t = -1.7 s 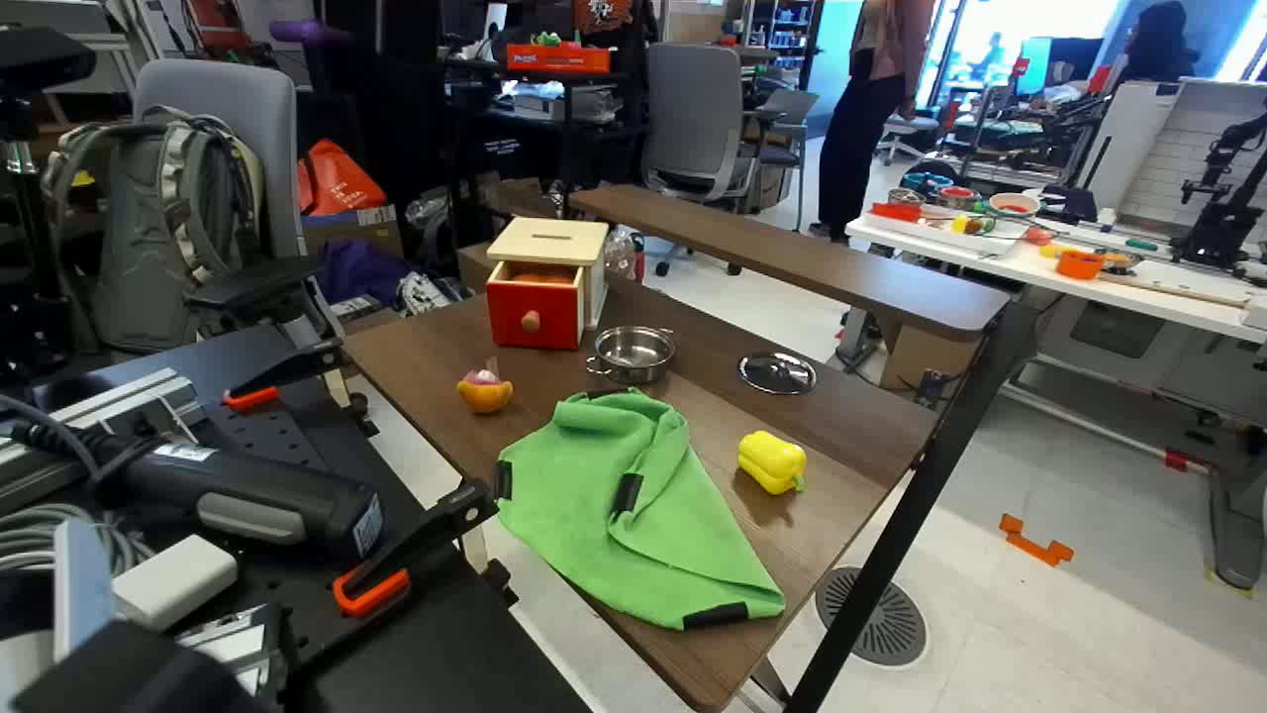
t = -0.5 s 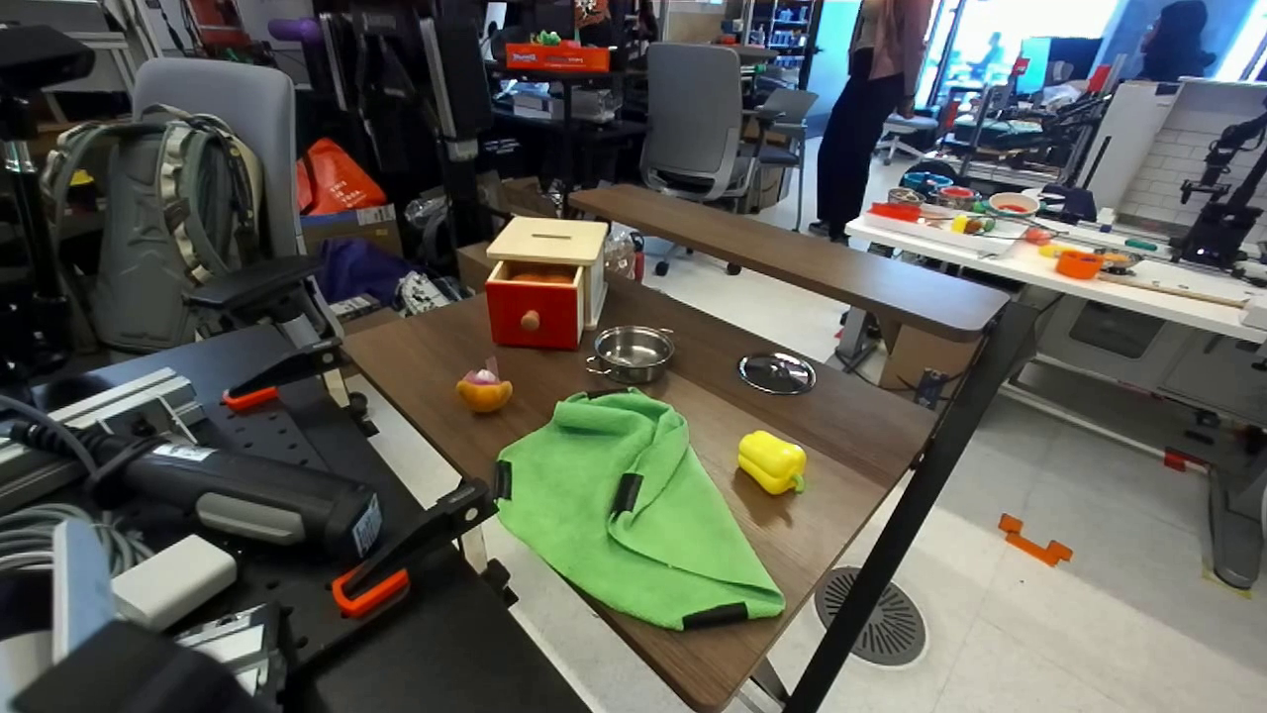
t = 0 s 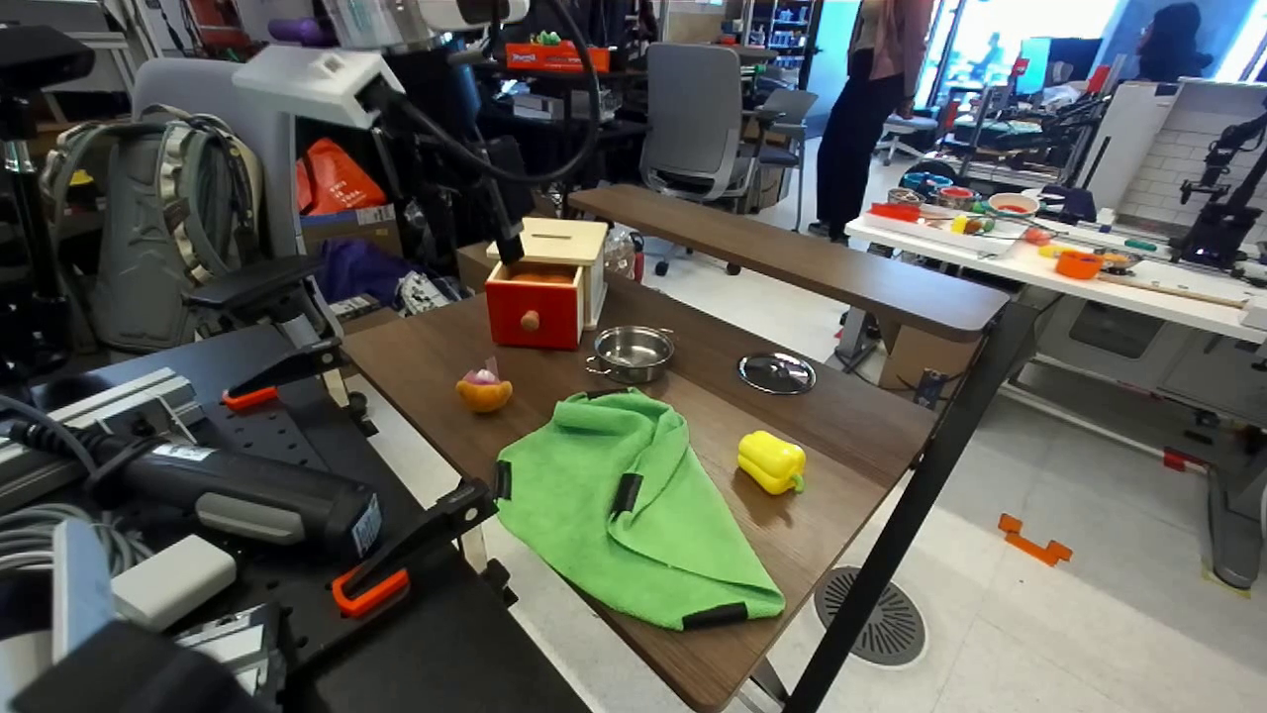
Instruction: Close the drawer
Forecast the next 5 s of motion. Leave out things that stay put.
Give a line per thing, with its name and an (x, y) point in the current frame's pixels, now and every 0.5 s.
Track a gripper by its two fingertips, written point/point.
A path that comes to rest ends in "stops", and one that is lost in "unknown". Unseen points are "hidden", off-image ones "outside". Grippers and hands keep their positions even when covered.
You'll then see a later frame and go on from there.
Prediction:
gripper: (513, 259)/(451, 239) (527, 303)/(466, 281) (551, 297)/(485, 284) (536, 299)/(470, 290) (555, 308)/(490, 297) (570, 325)/(506, 313) (569, 333)/(505, 321) (551, 336)/(517, 330) (540, 336)/(522, 333) (541, 330)/(523, 327) (543, 322)/(525, 319)

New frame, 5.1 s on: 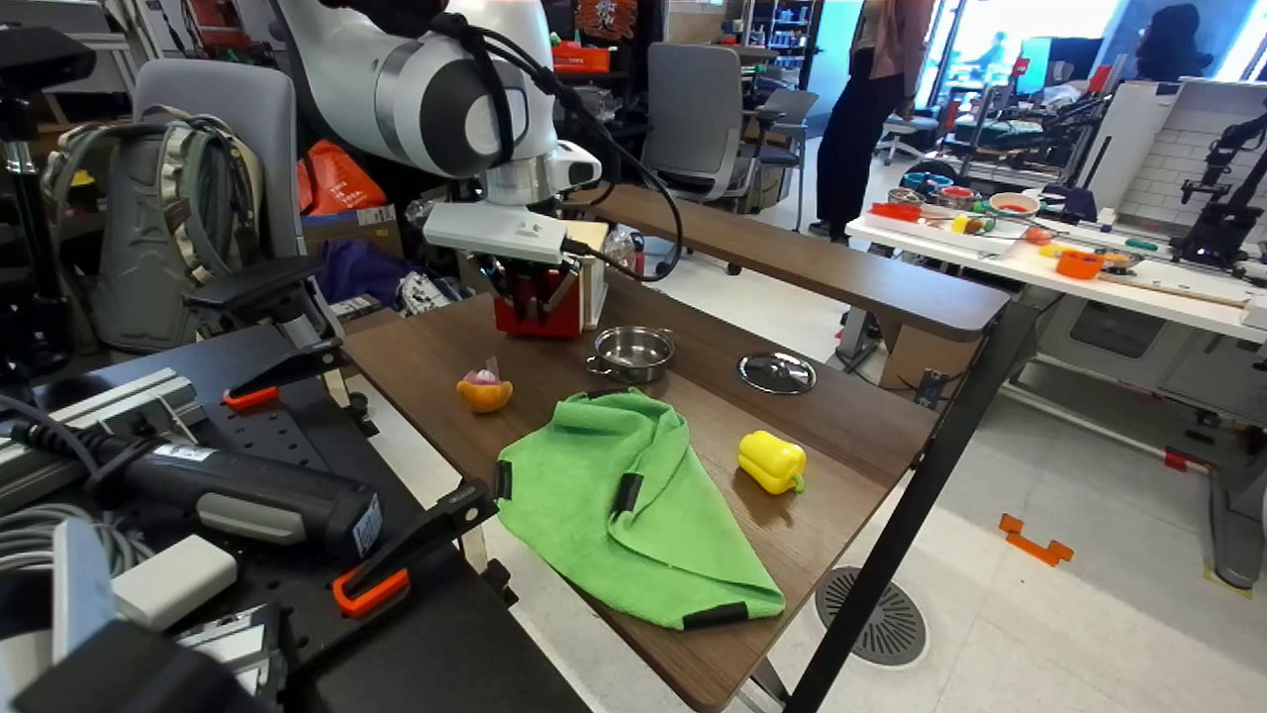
orange and pink plush toy: (483, 390) (483, 390) (483, 390) (483, 390) (483, 390) (483, 390) (483, 390) (483, 390) (483, 390) (486, 386) (512, 347)
gripper: (543, 321)/(525, 318) (545, 313)/(527, 310) (550, 304)/(533, 301) (562, 298)/(530, 294) (577, 295)/(518, 287) (569, 315)/(508, 305) (552, 358)/(485, 349) (527, 399)/(453, 395) (508, 408)/(470, 408) (503, 402)/(488, 403) (524, 367)/(509, 367)

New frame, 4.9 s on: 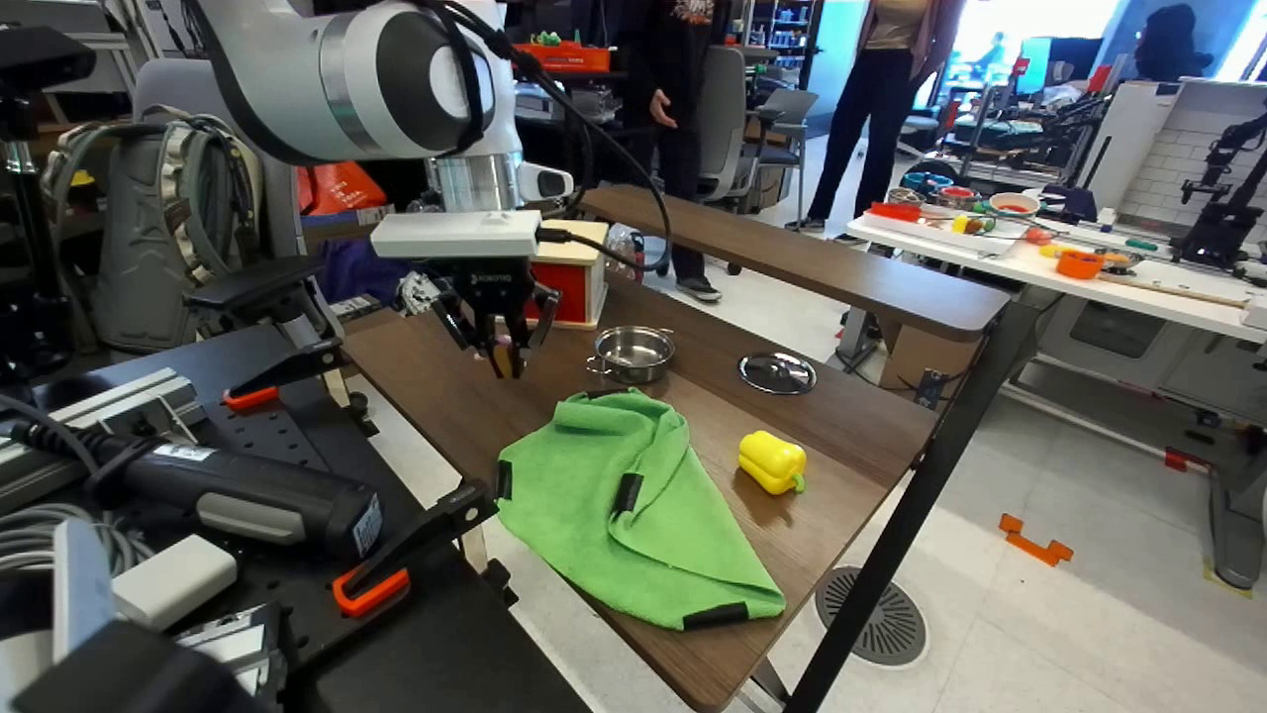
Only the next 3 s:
orange and pink plush toy: (505, 355) (559, 295) (594, 299) (627, 308) (633, 324) (637, 339) (639, 351)
gripper: (520, 374)/(505, 374) (572, 313)/(557, 313) (623, 292)/(609, 292) (641, 325)/(627, 324) (649, 346)/(636, 344) (666, 347)/(631, 343) (682, 340)/(616, 333)

